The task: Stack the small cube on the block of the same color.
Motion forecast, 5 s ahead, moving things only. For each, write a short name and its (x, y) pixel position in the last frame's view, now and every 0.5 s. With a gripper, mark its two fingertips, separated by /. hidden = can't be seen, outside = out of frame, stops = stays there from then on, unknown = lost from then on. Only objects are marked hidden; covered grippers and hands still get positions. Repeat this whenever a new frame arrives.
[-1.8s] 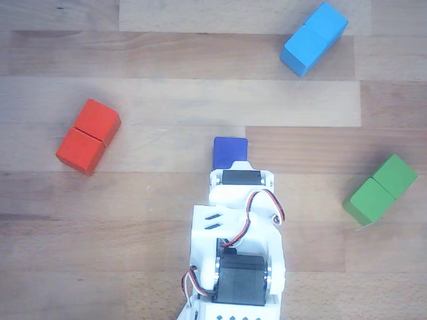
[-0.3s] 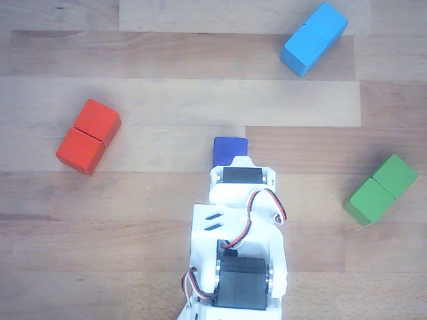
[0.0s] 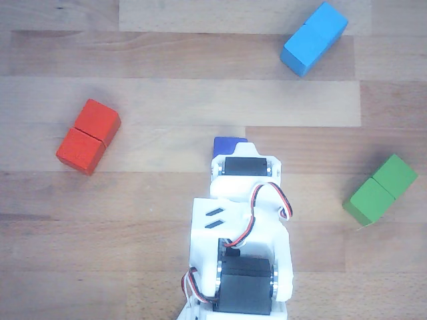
white robot gripper: (246, 144)/(245, 159) (208, 136)/(211, 151) (201, 127)/(204, 143) (200, 127)/(203, 143) (232, 112)/(233, 128) (216, 104)/(218, 122) (207, 110)/(210, 127) (236, 122)/(235, 137) (242, 140)/(241, 154) (242, 147)/(241, 162) (241, 155)/(240, 169)

